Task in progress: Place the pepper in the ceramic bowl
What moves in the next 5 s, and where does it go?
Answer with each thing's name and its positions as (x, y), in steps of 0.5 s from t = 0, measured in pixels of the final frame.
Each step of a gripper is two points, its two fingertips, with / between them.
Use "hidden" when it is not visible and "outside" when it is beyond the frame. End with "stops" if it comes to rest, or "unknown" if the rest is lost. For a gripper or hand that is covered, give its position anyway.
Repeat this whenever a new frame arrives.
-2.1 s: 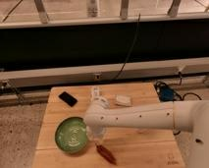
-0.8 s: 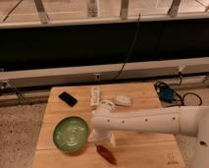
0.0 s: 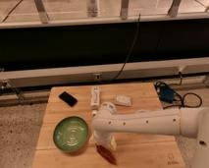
dried red pepper: (106, 154) (106, 158) (106, 161) stops
robot's right gripper: (111, 147)/(89, 142) (108, 147)/(94, 144) (103, 144)/(99, 144) (98, 139)/(96, 139) (106, 142)/(93, 140) (113, 142)/(90, 137) (114, 143)/(91, 138) (115, 144)/(92, 139) (114, 146)/(91, 142) (114, 147)/(91, 142) (112, 147)/(94, 144)

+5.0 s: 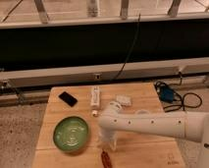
robot's right gripper: (112, 147)/(94, 144) (106, 146)/(101, 145) (104, 144)/(102, 144) (103, 140)/(101, 139) (109, 141)/(97, 139) (115, 142)/(93, 139) (116, 152)/(92, 150) (115, 157)/(92, 158) (113, 160)/(96, 161) (108, 159)/(102, 159) (106, 157)/(102, 157)

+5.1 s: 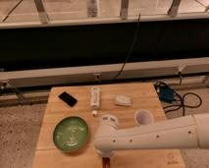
dried red pepper: (106, 161) (104, 158) (100, 154) (95, 149) (88, 146) (85, 144) (83, 143) (81, 141) (80, 140) (79, 138) (80, 137)
robot's right gripper: (106, 156)/(102, 157) (104, 153)/(101, 153) (101, 147)/(98, 148) (94, 140)/(91, 140) (88, 138)/(85, 139) (84, 137)/(81, 138) (82, 136)/(79, 136) (81, 134)/(78, 135) (80, 133)/(75, 134) (80, 132)/(74, 134) (86, 129)/(66, 135)

